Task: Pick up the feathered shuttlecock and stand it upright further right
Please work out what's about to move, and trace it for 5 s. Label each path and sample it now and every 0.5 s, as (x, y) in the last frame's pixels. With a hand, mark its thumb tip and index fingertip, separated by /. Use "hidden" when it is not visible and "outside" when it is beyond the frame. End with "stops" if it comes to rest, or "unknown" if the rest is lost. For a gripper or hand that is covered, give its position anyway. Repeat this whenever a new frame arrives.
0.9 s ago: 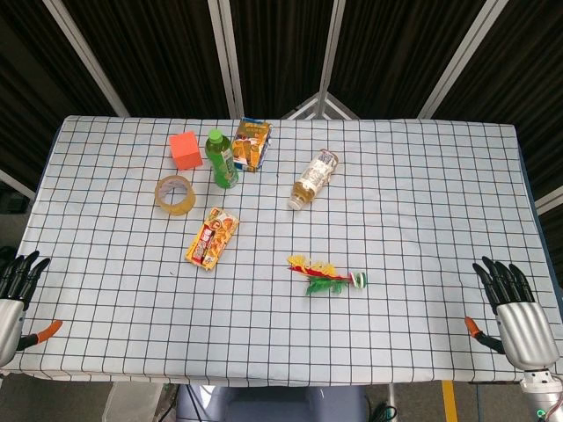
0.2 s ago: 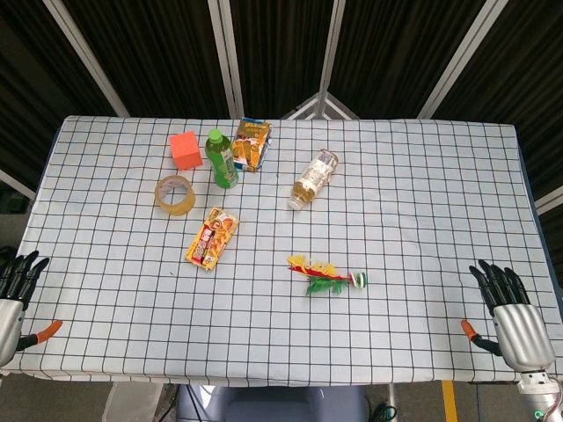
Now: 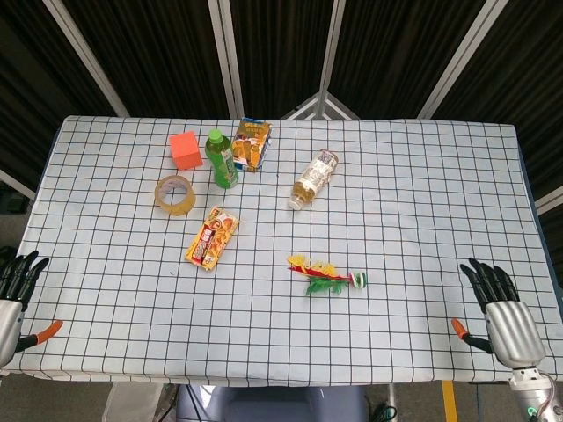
feathered shuttlecock: (327, 275) (327, 275) (327, 275) (327, 275) (326, 274) (321, 270) (319, 256) (335, 242) (341, 233) (357, 236) (371, 240)
left robot hand: (62, 322)/(48, 259) (63, 322)/(49, 258) (63, 322)/(49, 258) (64, 321)/(49, 257) (66, 322)/(51, 257) (67, 321)/(52, 257) (67, 321)/(53, 257) (69, 323)/(56, 258) (70, 324)/(58, 260) stops
right robot hand: (453, 320)/(461, 266) (385, 287)/(382, 252) (305, 288)/(303, 266) (296, 277)/(293, 262) (300, 272)/(296, 262) (298, 266)/(297, 260) (304, 251)/(304, 248) (329, 236)/(329, 232) (353, 232)/(354, 227) (366, 229)/(367, 225) (379, 230)/(380, 226)

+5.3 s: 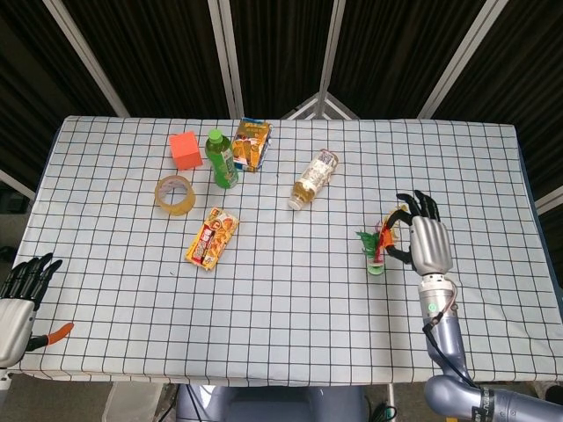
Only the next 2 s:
feathered shuttlecock: (378, 243) (388, 240) (387, 239) (391, 249) (408, 268)
right robot hand: (387, 230)/(388, 227) (393, 236)/(394, 232) (398, 240)/(399, 236) (402, 246)/(404, 242) (406, 251)/(418, 204)

